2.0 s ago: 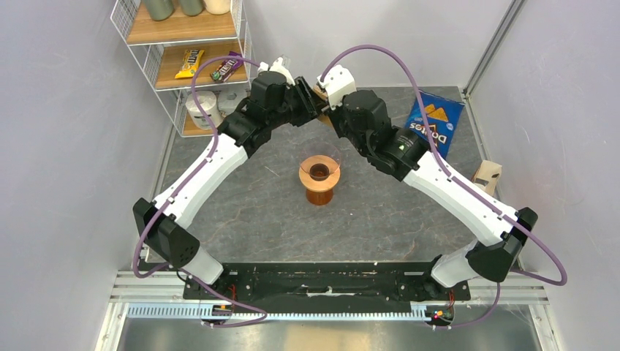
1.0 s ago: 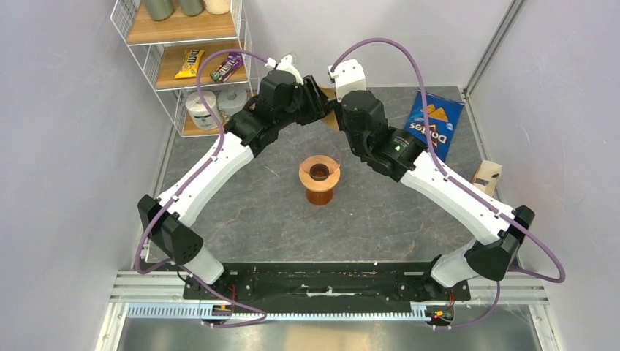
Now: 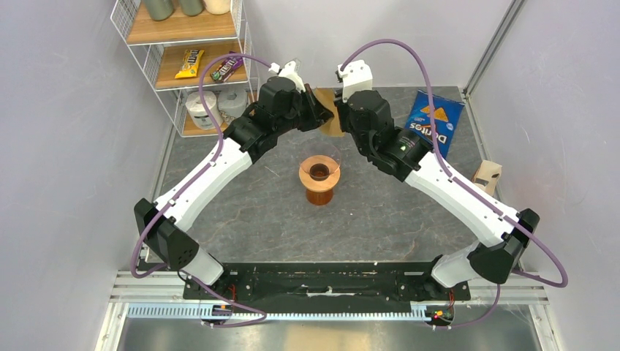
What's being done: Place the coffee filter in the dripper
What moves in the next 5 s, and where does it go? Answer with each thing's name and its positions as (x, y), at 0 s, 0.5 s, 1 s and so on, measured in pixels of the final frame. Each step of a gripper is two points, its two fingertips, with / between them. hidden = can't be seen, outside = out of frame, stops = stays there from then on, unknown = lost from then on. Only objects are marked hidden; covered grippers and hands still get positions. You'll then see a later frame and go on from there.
brown paper coffee filter: (331, 112) (332, 114) (334, 116) (340, 119) (350, 124) (350, 133) (349, 130) (349, 123) (350, 120) stops
robot's left gripper: (332, 114)/(332, 114) (332, 116)/(332, 116) (335, 120)/(335, 120) (334, 125)/(334, 125) (325, 124)/(339, 128) (301, 101)/(309, 107) (332, 126)/(337, 136) (291, 108)/(304, 135) (327, 108)/(335, 139) (335, 108)/(341, 132) (337, 118)/(339, 131)
robot's right gripper: (344, 104)/(351, 102) (351, 109)/(355, 107) (340, 117)/(353, 109) (347, 115)/(347, 115) (351, 116)/(351, 116) (348, 127)/(348, 127) (339, 128)/(339, 128) (351, 115)/(351, 115) (346, 122)/(346, 122) stops

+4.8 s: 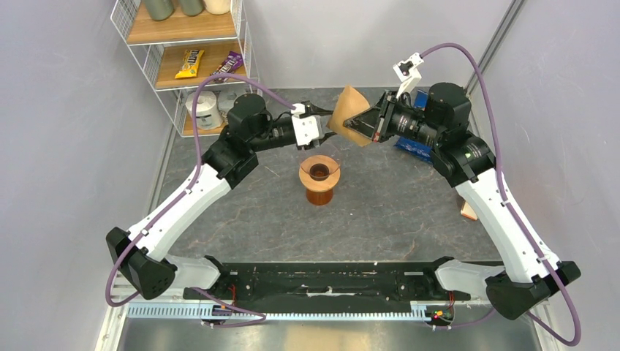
brown paper coffee filter: (351, 116) (348, 119) (345, 129) (345, 133) (346, 138) (345, 141) (343, 141) (342, 146) (343, 152) (346, 156) (348, 160)
robot's left gripper: (337, 114)/(340, 130) (338, 127)/(339, 132) (335, 135)/(335, 137) (334, 135)/(335, 149) (334, 131)/(336, 162) (342, 127)/(344, 159) (343, 134)/(344, 149) (343, 143)/(344, 149) (343, 152)/(343, 159) (345, 152)/(344, 165) (334, 149)/(334, 178)
robot's right gripper: (346, 122)/(346, 122) (345, 127)/(345, 127) (343, 132)/(349, 128) (345, 134)/(345, 134) (346, 136)/(346, 136) (344, 136)/(344, 136) (346, 137)/(346, 137) (347, 141)/(350, 135) (351, 152)/(353, 141) (350, 152)/(350, 152) (350, 152)/(350, 152)

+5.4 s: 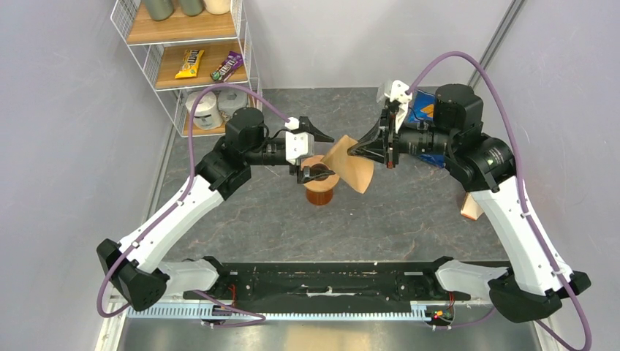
brown paper coffee filter: (350, 164) (345, 149) (344, 146) (344, 146) (344, 146) (345, 148) (346, 155) (348, 161) (349, 166) (347, 159) (346, 153)
robot's left gripper: (335, 142)/(336, 171) (330, 134)/(334, 164) (332, 141)/(333, 156) (332, 144)/(333, 155) (333, 150)/(333, 150) (334, 156)/(334, 156) (335, 165)/(335, 165) (337, 167)/(337, 168) (342, 153)/(339, 186) (349, 156)/(349, 169) (347, 164)/(347, 164)
robot's right gripper: (348, 149)/(348, 149) (348, 130)/(348, 130) (346, 132)/(346, 132) (346, 135)/(346, 135) (346, 137)/(346, 137) (345, 143)/(348, 136) (345, 152)/(348, 137) (342, 154)/(342, 154) (342, 152)/(342, 152) (342, 153)/(342, 153) (347, 151)/(347, 147)

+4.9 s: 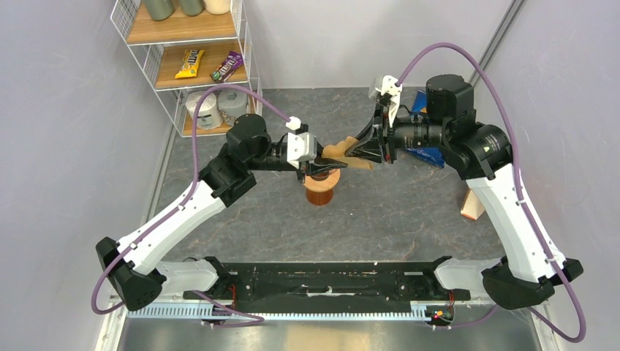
brown paper coffee filter: (346, 154) (345, 158) (348, 165) (350, 168) (341, 154) (331, 150) (323, 156) (319, 159) stops
robot's left gripper: (348, 164)/(348, 164) (347, 169)/(347, 169) (341, 165)/(341, 180) (336, 167)/(335, 199) (279, 128)/(293, 150) (264, 136)/(281, 148) (265, 134)/(282, 146) (265, 135)/(283, 145) (252, 129)/(270, 131) (242, 125)/(259, 122) (239, 123)/(255, 119)
robot's right gripper: (346, 151)/(347, 147) (348, 154)/(348, 154) (348, 152)/(348, 152) (351, 153)/(351, 153) (345, 137)/(345, 137) (333, 141)/(333, 141) (329, 148)/(329, 148) (332, 143)/(342, 136) (326, 155)/(327, 153) (320, 159)/(321, 158) (320, 168)/(321, 168)

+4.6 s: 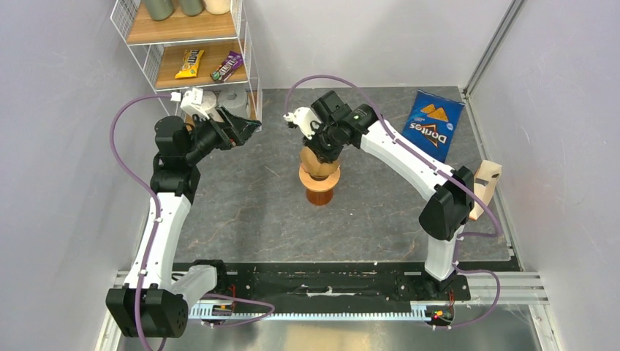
robot's left gripper: (242, 125)/(259, 121) (239, 123)/(255, 119) (239, 123)/(255, 119) (240, 122)/(256, 118) (242, 121)/(257, 117) (248, 129)/(261, 126) (288, 150)/(292, 152) (305, 156)/(309, 158) (306, 158)/(310, 160) (306, 158)/(310, 160) (308, 144)/(312, 146)
robot's right gripper: (321, 161)/(321, 160) (320, 169)/(320, 168) (318, 171)/(318, 170) (318, 170)/(318, 169) (318, 167)/(318, 167) (317, 163)/(317, 163) (332, 148)/(332, 148) (333, 155)/(333, 155) (333, 159)/(333, 159) (334, 159)/(334, 159) (327, 149)/(327, 149)

